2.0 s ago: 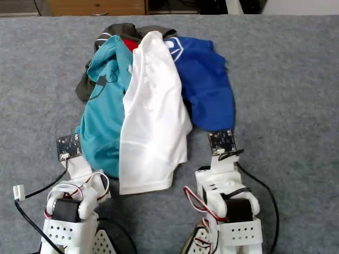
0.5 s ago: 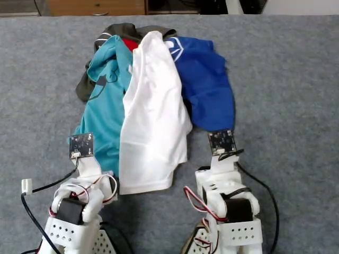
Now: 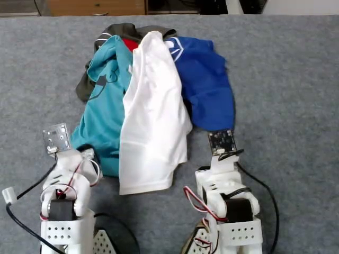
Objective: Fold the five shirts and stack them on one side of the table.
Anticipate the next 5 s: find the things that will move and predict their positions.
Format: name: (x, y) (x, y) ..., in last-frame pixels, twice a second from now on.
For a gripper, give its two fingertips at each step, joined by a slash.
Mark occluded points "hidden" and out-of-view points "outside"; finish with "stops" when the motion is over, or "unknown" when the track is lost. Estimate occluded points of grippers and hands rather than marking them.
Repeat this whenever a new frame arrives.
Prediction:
left gripper: (78, 149)/(85, 146) (67, 141)/(74, 138) (50, 122)/(58, 118) (58, 111)/(66, 109) (75, 110)/(83, 110) (74, 111)/(81, 110) (68, 111)/(76, 110) (72, 109)/(82, 109) (88, 98)/(105, 100) (98, 84)/(116, 86) (97, 79)/(104, 79)

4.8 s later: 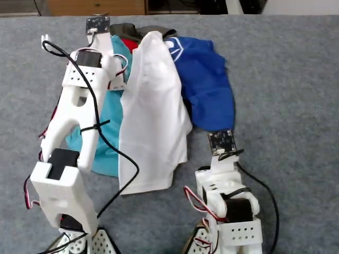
teal shirt: (106, 112) (104, 112) (101, 119) (97, 126) (94, 132) stops
left gripper: (101, 79)/(108, 80) (92, 78)/(99, 78) (73, 84)/(81, 82) (54, 90)/(64, 86) (39, 97)/(51, 91) (43, 109)/(57, 104) (47, 122)/(62, 116) (44, 133)/(60, 126) (40, 139)/(55, 131) (39, 140)/(55, 133) (40, 142)/(56, 134)
right gripper: (213, 169)/(207, 170) (213, 169)/(207, 170) (212, 169)/(206, 170) (211, 169)/(205, 170) (211, 165)/(204, 166) (213, 141)/(207, 143) (215, 118)/(209, 119) (210, 90)/(199, 93) (190, 67)/(172, 72) (163, 62)/(146, 66) (156, 65)/(148, 68)

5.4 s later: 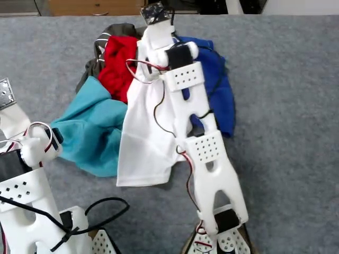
white shirt: (155, 111) (174, 82) (263, 93) (305, 123) (313, 135) (304, 135) (304, 135) (302, 133) (295, 128) (289, 123) (288, 120)
teal shirt: (94, 132) (94, 132) (94, 132) (94, 132) (94, 132) (93, 132) (88, 135) (77, 139) (77, 139) (77, 139) (67, 138)
blue shirt: (200, 80) (200, 80) (200, 80) (200, 80) (200, 80) (189, 78) (146, 74) (68, 80) (61, 81) (57, 82) (58, 82)
red shirt: (137, 84) (137, 83) (139, 85) (139, 85) (139, 85) (131, 84) (98, 88) (30, 109) (27, 109) (25, 109) (24, 106)
dark olive-grey shirt: (126, 57) (126, 57) (126, 57) (126, 57) (126, 57) (119, 57) (93, 57) (48, 63) (44, 65) stops
left gripper: (40, 142)/(56, 134) (40, 142)/(56, 134) (51, 134)/(74, 126) (80, 90)/(113, 86) (113, 73)/(139, 73) (116, 74)/(128, 75) (78, 74)/(88, 74) outside outside (34, 118)/(75, 107) (22, 131)/(45, 122)
right gripper: (162, 59)/(155, 61) (202, 35)/(195, 38) (330, 42)/(325, 39) outside outside (318, 76)/(312, 73) (315, 77)/(310, 74) (309, 73)/(303, 70) (293, 63)/(286, 60) (283, 54)/(277, 52) (284, 52)/(278, 50)

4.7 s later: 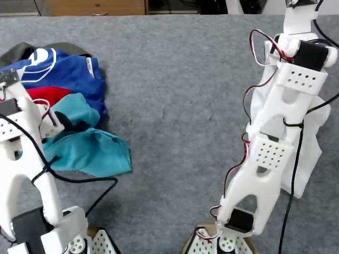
white shirt: (289, 121) (288, 120) (288, 120) (288, 120) (288, 120) (288, 120) (288, 120) (288, 120) (253, 103) (233, 102) (212, 101)
teal shirt: (77, 139) (59, 138) (16, 97) (30, 105) (33, 107) (26, 113) (20, 119) (13, 124) (14, 120) stops
blue shirt: (57, 82) (58, 83) (64, 86) (64, 86) (64, 86) (53, 85) (42, 84) (32, 83) (33, 78) stops
red shirt: (25, 109) (22, 105) (21, 95) (23, 103) (23, 105) hidden hidden hidden hidden hidden hidden
left gripper: (41, 140)/(86, 126) (9, 124)/(17, 120) outside outside (32, 74)/(69, 62) outside outside outside outside outside outside
right gripper: (284, 53)/(278, 51) (284, 52)/(278, 50) (284, 52)/(278, 50) (284, 52)/(278, 50) (283, 52)/(277, 50) (285, 52)/(278, 50) (286, 52)/(280, 50) (288, 52)/(281, 50) (245, 42)/(239, 42) (237, 42)/(231, 42) (229, 41)/(223, 42)

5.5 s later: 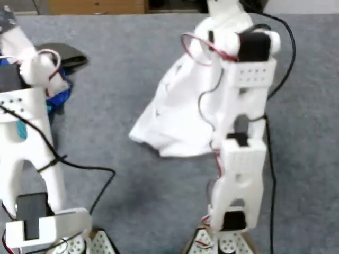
white shirt: (192, 101) (197, 110) (224, 115) (239, 119) (239, 119) (239, 119) (238, 119) (238, 119) (236, 118) (222, 114) (208, 110)
left gripper: (49, 90)/(66, 84) (92, 103)/(109, 106) (119, 101)/(136, 107) (139, 102)/(155, 108) (149, 105)/(161, 109) (159, 107)/(168, 110) (157, 106)/(168, 106) (152, 104)/(166, 101) (161, 106)/(171, 104) (145, 94)/(154, 92) (130, 82)/(136, 80)
right gripper: (221, 40)/(215, 41) (272, 73)/(266, 70) (295, 101)/(290, 98) (312, 117)/(306, 114) (320, 115)/(312, 114) (328, 113)/(317, 113) (317, 97)/(302, 95) (294, 75)/(276, 70) (281, 71)/(264, 67) (274, 68)/(257, 65) (267, 65)/(250, 63)

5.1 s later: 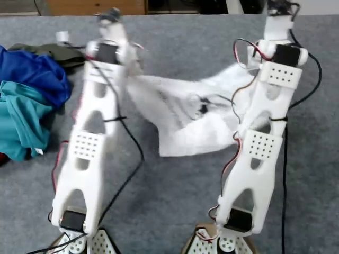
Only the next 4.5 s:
white shirt: (206, 110) (190, 109) (180, 109) (187, 112) (190, 118) (191, 120) (191, 120) (191, 128) (195, 135) (198, 138)
left gripper: (127, 79)/(133, 78) (112, 83)/(119, 81) (101, 88)/(108, 85) (103, 99)/(110, 97) (103, 110)/(110, 109) (101, 112)/(117, 109) (98, 110)/(121, 106) (93, 113)/(119, 110) (82, 118)/(108, 115) (83, 125)/(108, 124)
right gripper: (266, 64)/(249, 63) (241, 76)/(230, 78) (226, 93)/(219, 97) (244, 118)/(237, 123) (262, 128)/(254, 135) (250, 103)/(241, 110) (216, 111)/(208, 117) (211, 130)/(204, 135) (229, 140)/(223, 142) (243, 138)/(236, 138)

